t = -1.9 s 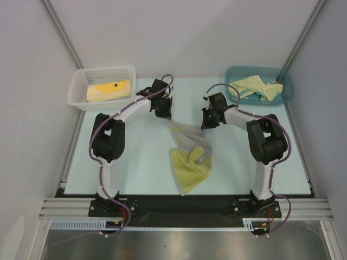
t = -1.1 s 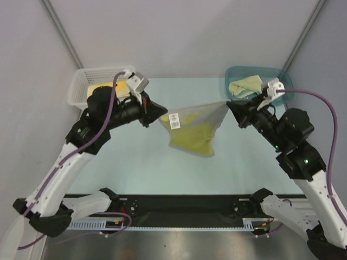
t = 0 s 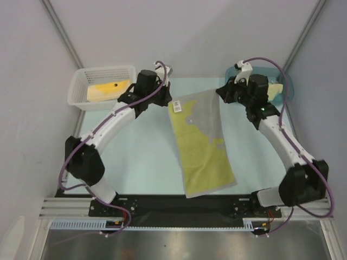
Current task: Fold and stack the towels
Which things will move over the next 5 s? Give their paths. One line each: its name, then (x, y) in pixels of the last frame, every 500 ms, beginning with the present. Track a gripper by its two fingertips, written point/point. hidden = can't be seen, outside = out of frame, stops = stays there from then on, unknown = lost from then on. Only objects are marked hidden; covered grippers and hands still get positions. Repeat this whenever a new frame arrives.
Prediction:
grey and yellow towel: (202, 143) (192, 125) (193, 130) (195, 138) (196, 141) stops
robot's left gripper: (171, 98)/(171, 98) (169, 77)/(169, 77) (172, 100)/(172, 100) (176, 120)/(176, 120) (179, 145)/(179, 145) (179, 150)/(179, 150) (178, 154)/(178, 154) (180, 157)/(180, 157) (180, 160)/(185, 163) (173, 162)/(181, 166) (177, 163)/(177, 163)
robot's right gripper: (217, 91)/(217, 91) (205, 81)/(205, 81) (212, 90)/(212, 90) (218, 110)/(218, 110) (219, 132)/(219, 132) (220, 142)/(220, 142) (220, 147)/(220, 147) (221, 145)/(221, 145) (223, 147)/(226, 148) (221, 148)/(225, 148) (218, 156)/(221, 156)

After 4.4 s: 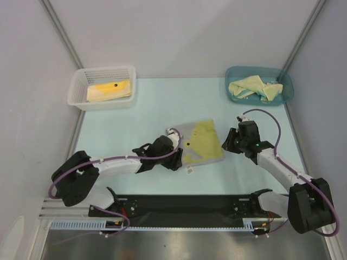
robot's left gripper: (174, 161)/(181, 165) (176, 163)/(178, 164) (170, 162)/(177, 164) (171, 162)/(177, 164) (173, 163)/(173, 163) (167, 163)/(173, 164) (178, 157)/(183, 158) (176, 168)/(181, 169) (173, 153)/(181, 155) (171, 131)/(177, 132) (168, 126)/(174, 127)
robot's right gripper: (222, 146)/(226, 147) (219, 155)/(222, 156) (217, 157)/(221, 158) (222, 156)/(226, 157) (222, 157)/(222, 157) (218, 160)/(220, 161) (219, 157)/(221, 157) (218, 161)/(219, 161) (219, 149)/(220, 149) (209, 126)/(209, 126) (213, 123)/(214, 123)

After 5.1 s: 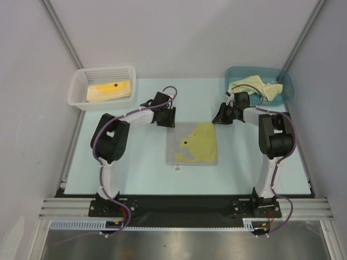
robot's left gripper: (168, 126)/(174, 126) (164, 118)/(173, 121) (166, 117)/(172, 121) (167, 121)/(171, 123) (167, 120)/(171, 123) (167, 122)/(170, 124) (169, 123)/(169, 123) (169, 116)/(169, 116) (167, 113)/(167, 113) (165, 121)/(165, 121) (166, 134)/(166, 134)
robot's right gripper: (213, 122)/(214, 122) (213, 116)/(218, 116) (212, 120)/(215, 120) (212, 123)/(213, 123) (214, 124)/(215, 124) (214, 123)/(215, 124) (215, 123)/(215, 123) (217, 118)/(217, 118) (218, 115)/(218, 115) (219, 118)/(219, 118) (220, 131)/(220, 131)

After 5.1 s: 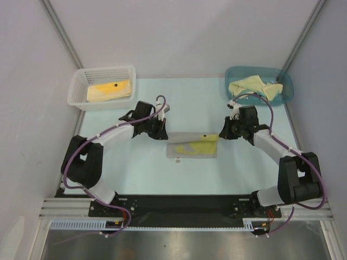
robot's left gripper: (167, 138)/(167, 138) (166, 142)/(166, 142) (167, 150)/(167, 150) (162, 150)/(167, 152) (169, 157)/(174, 158) (168, 148)/(175, 149) (166, 143)/(173, 143) (163, 133)/(174, 135) (162, 150)/(173, 151) (167, 148)/(175, 149) (169, 148)/(169, 148)
robot's right gripper: (221, 135)/(221, 135) (219, 141)/(219, 141) (220, 149)/(220, 149) (219, 149)/(222, 150) (212, 153)/(215, 154) (213, 147)/(216, 147) (217, 141)/(219, 142) (217, 136)/(219, 137) (216, 156)/(217, 156) (215, 154)/(217, 154) (213, 147)/(217, 148)

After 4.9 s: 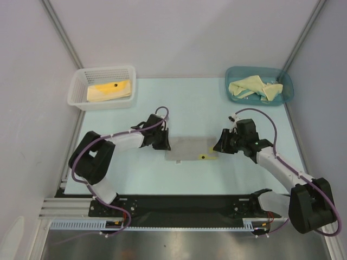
grey and yellow towel: (191, 148) (189, 147) (187, 146) (187, 146) (187, 146) (187, 146) (188, 145) (175, 123) (156, 100) (134, 84) (124, 79)
robot's left gripper: (169, 149)/(169, 149) (166, 141)/(166, 141) (160, 143)/(168, 143) (161, 145)/(171, 145) (163, 146)/(172, 145) (167, 146)/(167, 146) (167, 142)/(167, 142) (162, 121)/(162, 121) (141, 83)/(141, 83) (118, 79)/(118, 79) (106, 79)/(106, 79)
robot's right gripper: (214, 149)/(216, 149) (207, 143)/(222, 145) (208, 145)/(216, 146) (209, 152)/(210, 152) (209, 152)/(210, 152) (208, 152)/(210, 152) (205, 136)/(214, 137) (205, 134)/(219, 136) (204, 129)/(218, 131) stops

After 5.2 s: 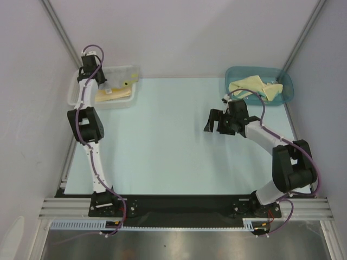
grey and yellow towel: (118, 78) (112, 84) (110, 86) (109, 87) (108, 88) (107, 88) (106, 100) (106, 100) (107, 99) (109, 96) (109, 95)
pale yellow and teal towel: (255, 88) (255, 88) (255, 88) (255, 88) (255, 88) (255, 88) (255, 88) (255, 88) (252, 87) (246, 84) (242, 73)
white plastic basket: (102, 88) (102, 88) (102, 88) (102, 88) (102, 88) (102, 88) (102, 99) (102, 100) (103, 98) (104, 95) (104, 94)
folded orange towel: (109, 90) (109, 90) (109, 90) (109, 90) (109, 90) (109, 90) (108, 103) (108, 104) (109, 102) (110, 99) (110, 99)
robot's left gripper: (101, 81)/(101, 81) (96, 86)/(96, 86) (94, 91)/(94, 91) (87, 93)/(93, 91) (85, 88)/(98, 81) (111, 103)/(123, 95) (132, 106)/(148, 102) (131, 108)/(147, 106) (123, 123)/(135, 122) (111, 119)/(122, 116) (123, 114)/(137, 112)
robot's right gripper: (205, 130)/(220, 132) (204, 131)/(219, 134) (204, 132)/(218, 135) (202, 132)/(217, 134) (204, 116)/(219, 119) (239, 83)/(252, 91) (246, 84)/(256, 91) (256, 81)/(266, 87) (258, 86)/(258, 86) (256, 72)/(256, 72) (245, 43)/(245, 43)

